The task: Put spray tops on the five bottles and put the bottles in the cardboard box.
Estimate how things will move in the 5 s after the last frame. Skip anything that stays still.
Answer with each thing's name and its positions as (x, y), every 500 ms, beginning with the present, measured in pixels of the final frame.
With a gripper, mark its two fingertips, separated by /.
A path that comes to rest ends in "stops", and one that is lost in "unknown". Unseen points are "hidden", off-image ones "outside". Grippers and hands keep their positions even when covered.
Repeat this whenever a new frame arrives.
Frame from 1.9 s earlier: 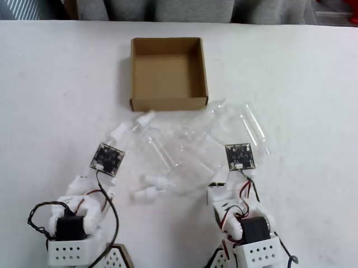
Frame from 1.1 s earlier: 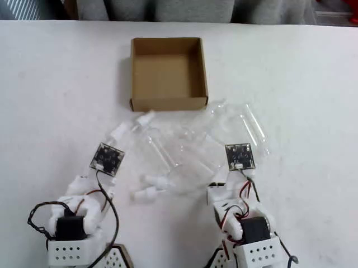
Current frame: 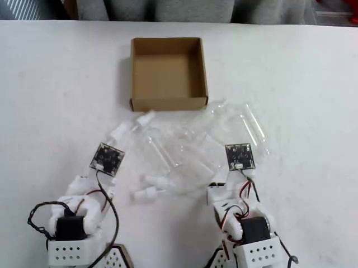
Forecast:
left gripper: (98, 176)/(105, 179) (98, 176)/(104, 179) (89, 169)/(96, 172) (79, 159)/(86, 162) (79, 152)/(86, 154) (79, 151)/(86, 152) (74, 151)/(81, 152) (69, 152)/(76, 152) stops
right gripper: (214, 184)/(220, 183) (214, 184)/(220, 183) (221, 182)/(227, 182) (229, 180)/(235, 180) (243, 168)/(249, 169) (238, 159)/(246, 158) (217, 157)/(228, 152) (197, 155)/(211, 145) (177, 160)/(194, 146) (174, 157)/(192, 143) (169, 151)/(188, 137)

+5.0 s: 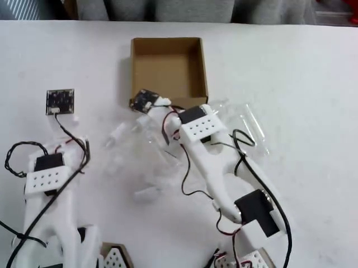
clear plastic bottle: (195, 161) (195, 161) (195, 161) (196, 162) (197, 162) (234, 165) (271, 167) (279, 164) (288, 160) stops
right gripper: (169, 151)/(188, 137) (177, 150)/(195, 136) (176, 160)/(194, 144) (175, 160)/(192, 146) (177, 161)/(191, 148) (218, 159)/(235, 151) (260, 156)/(278, 155) (269, 152)/(287, 151) (278, 147)/(297, 148) (265, 118)/(286, 116) (220, 87)/(239, 84)

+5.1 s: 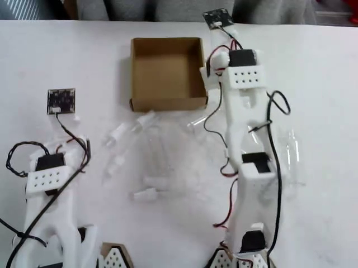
cardboard box: (168, 75) (168, 75) (172, 82) (176, 90) (184, 88) (193, 86) (199, 85) (196, 84) (191, 86) (181, 90) (176, 93)
clear plastic bottle: (155, 150) (155, 150) (161, 152) (166, 155) (166, 155) (165, 154) (164, 154) (164, 154) (164, 154) (164, 155) (163, 157)
clear plastic bottle: (211, 116) (211, 116) (218, 119) (224, 123) hidden hidden hidden (243, 121) stops
clear plastic bottle: (227, 148) (227, 148) hidden hidden hidden hidden hidden hidden hidden (256, 165) (256, 165)
clear plastic bottle: (251, 127) (251, 127) (256, 127) (262, 127) (266, 127) (271, 127) (274, 127) stops
white spray top: (157, 182) (157, 182) (156, 184) (156, 186) (156, 186) (156, 186) (156, 186) (156, 186) (155, 187) (155, 188) (155, 190)
white spray top: (144, 120) (144, 120) (146, 128) (149, 137) stops
right gripper: (209, 82)/(228, 78) (197, 83)/(214, 78) (204, 87)/(215, 85) (210, 92)/(215, 91) (218, 93)/(223, 93) (226, 94)/(231, 94) (232, 95)/(237, 95) (229, 95)/(234, 95) (224, 91)/(231, 90) (215, 92)/(221, 90) (211, 92)/(216, 90)

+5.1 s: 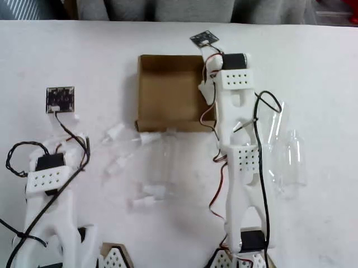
left gripper: (67, 149)/(74, 149) (67, 149)/(74, 149) (67, 149)/(74, 149) (67, 149)/(74, 149) (56, 150)/(63, 149) (48, 150)/(55, 148) (44, 148)/(51, 145) (42, 148)/(49, 146) stops
right gripper: (210, 92)/(215, 90) (213, 93)/(218, 91) (213, 89)/(225, 86) (222, 98)/(235, 93) (189, 173)/(199, 163) (167, 223)/(170, 209) (159, 228)/(159, 211) (152, 224)/(151, 206) (152, 221)/(151, 203) stops

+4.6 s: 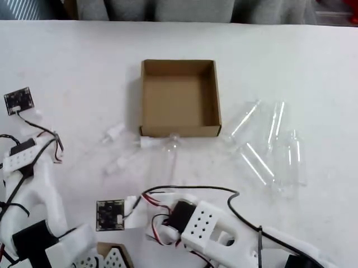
left gripper: (41, 148)/(48, 146) (41, 148)/(48, 146) (41, 148)/(48, 146) (41, 148)/(48, 146) (41, 148)/(48, 146) (41, 148)/(48, 146) (41, 148)/(48, 146) (41, 148)/(48, 146) (55, 142)/(62, 141) (148, 149)/(163, 157) (153, 150)/(171, 159)
right gripper: (153, 221)/(153, 203) (151, 220)/(151, 202) (148, 218)/(149, 200) (145, 217)/(147, 199) (145, 216)/(148, 199) (143, 213)/(145, 201) (164, 203)/(169, 194) (191, 192)/(199, 185) (275, 188)/(284, 190) (298, 205)/(305, 211) (296, 204)/(303, 209)

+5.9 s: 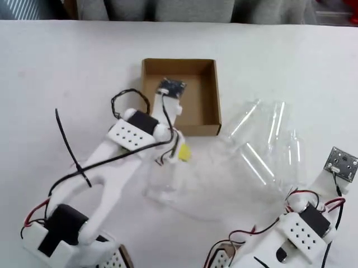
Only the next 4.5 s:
clear plastic bottle: (164, 161) (164, 161) (164, 161) (164, 161) (162, 161) (162, 161) (159, 152) (151, 134) (149, 128) (155, 136)
white spray top: hidden hidden hidden hidden hidden hidden hidden hidden (280, 91) (255, 51)
white spray top: hidden hidden hidden hidden hidden hidden hidden (174, 130) (176, 126) (181, 135)
left gripper: (161, 152)/(185, 161) (161, 152)/(188, 159) (161, 152)/(190, 157) (163, 152)/(194, 160) (165, 150)/(184, 161) (165, 151)/(185, 162) (159, 139)/(182, 149) (147, 116)/(177, 126) (145, 111)/(177, 122) (152, 119)/(182, 131)
right gripper: (293, 202)/(301, 207) (293, 202)/(301, 207) (293, 202)/(300, 207) (293, 202)/(300, 207) (293, 202)/(300, 207) (293, 202)/(300, 207) (286, 191)/(295, 195) (280, 148)/(293, 152) (270, 87)/(288, 91) (241, 46)/(265, 49)

